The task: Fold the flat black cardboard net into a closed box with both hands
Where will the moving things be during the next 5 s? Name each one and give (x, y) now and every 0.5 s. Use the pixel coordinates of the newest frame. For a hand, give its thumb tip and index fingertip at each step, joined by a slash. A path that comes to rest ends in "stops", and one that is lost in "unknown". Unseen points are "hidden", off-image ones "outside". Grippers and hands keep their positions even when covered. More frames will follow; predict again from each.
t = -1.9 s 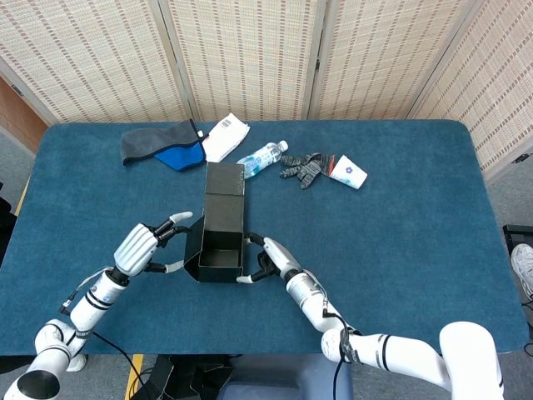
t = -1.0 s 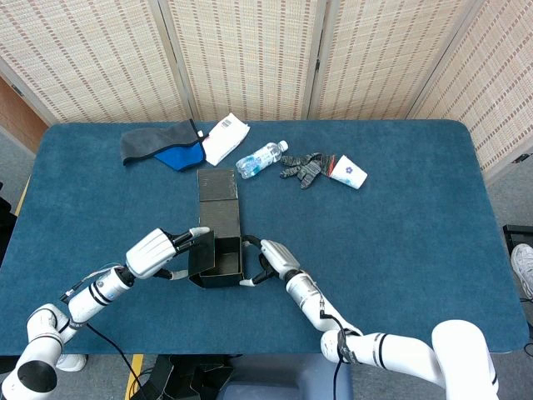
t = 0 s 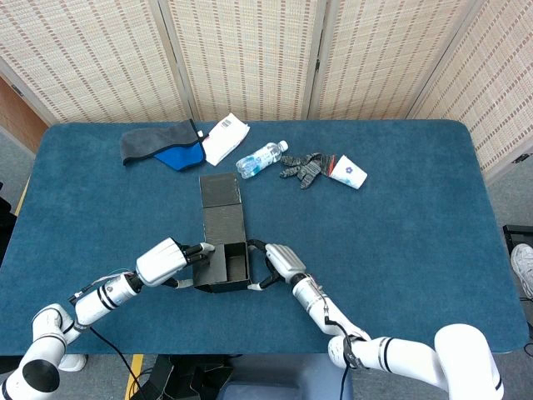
black cardboard box: (222, 236) (223, 239) (221, 239) (221, 240) (221, 241) (218, 243) (217, 244) (218, 243) (216, 243) (214, 245) (209, 248)
left hand: (194, 282)/(214, 248) (195, 283)/(215, 252) (194, 284)/(214, 255) (194, 286)/(215, 258) (195, 287)/(218, 260) (196, 290)/(220, 264) (196, 290)/(219, 266) (197, 289)/(220, 265) (200, 290)/(218, 266) (203, 291)/(219, 268) (204, 294)/(222, 273)
right hand: (247, 287)/(248, 246) (253, 290)/(249, 247) (257, 291)/(251, 238) (258, 293)/(250, 242) (260, 292)/(251, 241) (259, 291)/(253, 240) (256, 292)/(251, 242) (257, 284)/(255, 236) (262, 275)/(262, 229) (265, 272)/(266, 226) (267, 270)/(269, 225)

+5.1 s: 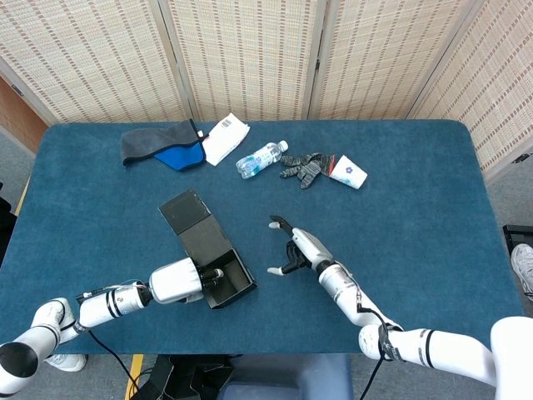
black cardboard box: (207, 249) (195, 252) (189, 253) (188, 251) (196, 245) (197, 244) (195, 242) (192, 241) (191, 241) (192, 239) (199, 237)
left hand: (204, 295)/(222, 274) (208, 295)/(219, 277) (212, 292)/(220, 275) (203, 282)/(215, 260) (188, 266)/(209, 236) (162, 245)/(174, 206) (148, 240)/(155, 198) (149, 241)/(154, 198) (147, 242)/(150, 198) (144, 243)/(147, 199) (142, 245)/(143, 200)
right hand: (267, 270)/(269, 225) (267, 269)/(270, 225) (269, 269)/(271, 226) (269, 270)/(270, 226) (269, 272)/(270, 227) (258, 279)/(254, 233) (241, 281)/(235, 240) (236, 274)/(237, 240) (233, 282)/(236, 244) (234, 301)/(234, 260) (238, 312)/(234, 271)

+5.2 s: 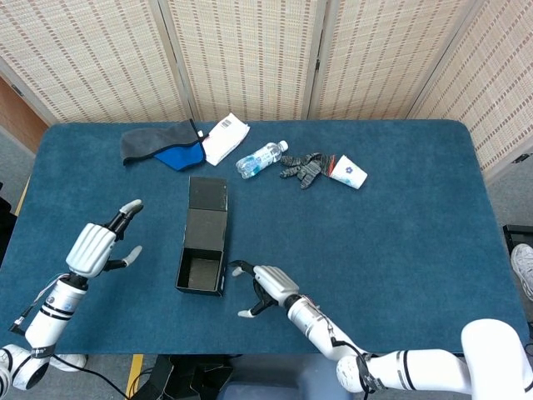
black cardboard box: (204, 236) (204, 236) (204, 236) (204, 236) (205, 234) (206, 234) (205, 229) (211, 229) (219, 236) (216, 249) (214, 255)
left hand: (141, 247)/(141, 201) (151, 280)/(153, 226) (169, 289)/(172, 237) (184, 293)/(184, 244) (191, 291)/(184, 243) (192, 290)/(186, 243) (192, 288)/(184, 241) (196, 291)/(188, 241) (203, 294)/(197, 245) (203, 291)/(197, 243) (203, 285)/(196, 239)
right hand: (238, 313)/(232, 273) (269, 273)/(266, 228) (276, 270)/(275, 223) (282, 266)/(282, 219) (285, 264)/(285, 218) (284, 261)/(286, 216) (272, 262)/(277, 215) (254, 255)/(261, 211) (233, 247)/(243, 207) (227, 259)/(229, 210) (234, 269)/(223, 215)

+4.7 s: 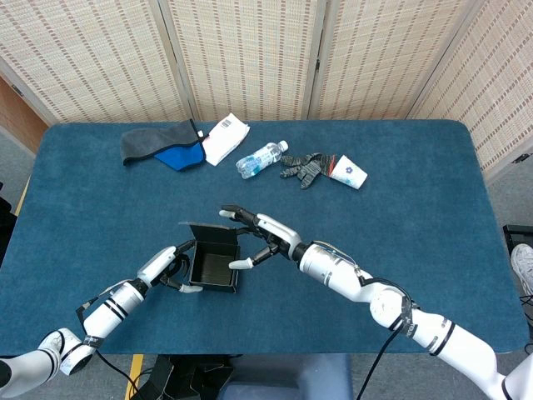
black cardboard box: (214, 257) (214, 253) (217, 248) (221, 251) (222, 262) (218, 274) (221, 275) (220, 272) stops
left hand: (202, 288)/(196, 242) (203, 283)/(197, 237) (202, 287)/(197, 239) (203, 296)/(202, 247) (205, 295)/(206, 245) (198, 288)/(204, 239) (201, 285)/(205, 238) (200, 285)/(206, 233) (197, 283)/(198, 232) (194, 275)/(185, 223) (187, 267)/(176, 216)
right hand: (229, 265)/(220, 212) (237, 271)/(225, 217) (239, 266)/(231, 209) (236, 268)/(231, 210) (229, 280)/(215, 224) (232, 304)/(207, 253) (235, 303)/(210, 254) (237, 298)/(215, 250) (235, 292)/(214, 246) (233, 288)/(212, 242) (233, 287)/(212, 240)

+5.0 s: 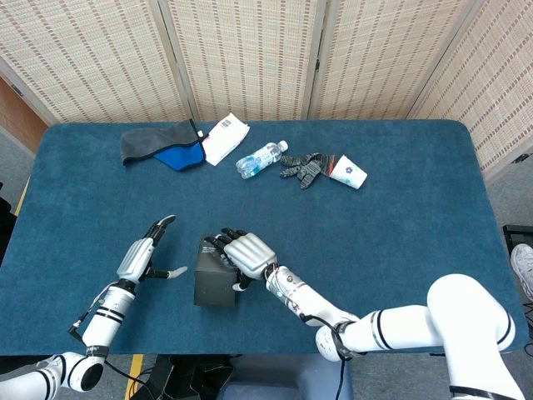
black cardboard box: (217, 271) (216, 269) (214, 271) (214, 270) (219, 264) (220, 260) (217, 253) (216, 250) (216, 251) stops
left hand: (187, 267)/(176, 216) (181, 266)/(168, 215) (181, 267)/(168, 216) (182, 266)/(169, 215) (180, 267)/(167, 215) (174, 262)/(160, 210) (167, 258)/(151, 207) (163, 258)/(146, 206) (162, 258)/(146, 206) (158, 255)/(141, 203) (133, 256)/(113, 202)
right hand: (233, 287)/(212, 240) (230, 289)/(209, 241) (224, 294)/(206, 244) (219, 291)/(205, 241) (227, 285)/(213, 238) (232, 277)/(219, 236) (231, 270)/(218, 232) (229, 267)/(217, 229) (228, 266)/(216, 229) (236, 261)/(224, 216) (317, 246)/(311, 210)

